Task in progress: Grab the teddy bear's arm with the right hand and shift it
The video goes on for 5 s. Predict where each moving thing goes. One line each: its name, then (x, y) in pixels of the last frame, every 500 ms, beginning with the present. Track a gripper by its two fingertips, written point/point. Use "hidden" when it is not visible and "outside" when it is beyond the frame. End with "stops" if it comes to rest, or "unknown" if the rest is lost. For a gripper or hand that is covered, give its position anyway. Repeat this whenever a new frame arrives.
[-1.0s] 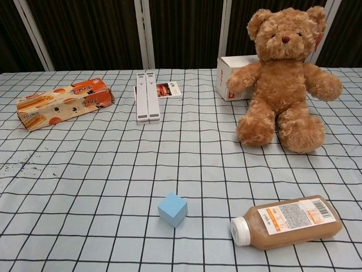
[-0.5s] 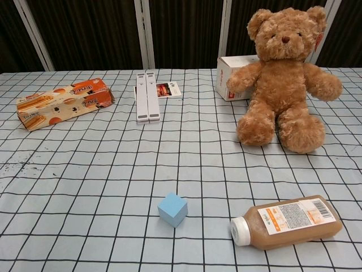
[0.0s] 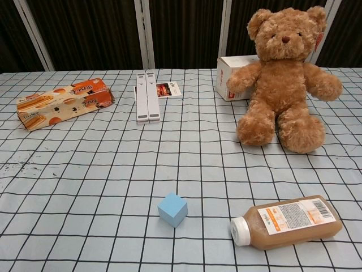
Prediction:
brown teddy bear: (284, 83) (284, 83) (284, 83) (284, 83) (283, 83) (281, 82) (281, 82) (281, 82) (284, 82) (288, 81) (294, 81)
black gripper with orange tips: outside outside (331, 86)/(325, 80) (324, 89)/(320, 82) (319, 91)/(317, 83) (318, 88)/(317, 82) (317, 88)/(316, 81) (319, 87)/(318, 81) (321, 90)/(320, 83) (328, 85)/(326, 78) (334, 80)/(332, 74)

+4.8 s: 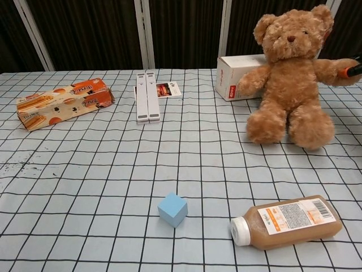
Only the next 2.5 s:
black gripper with orange tips: (338, 74)/(336, 68) (329, 91)/(327, 84) (325, 95)/(324, 87) outside outside outside

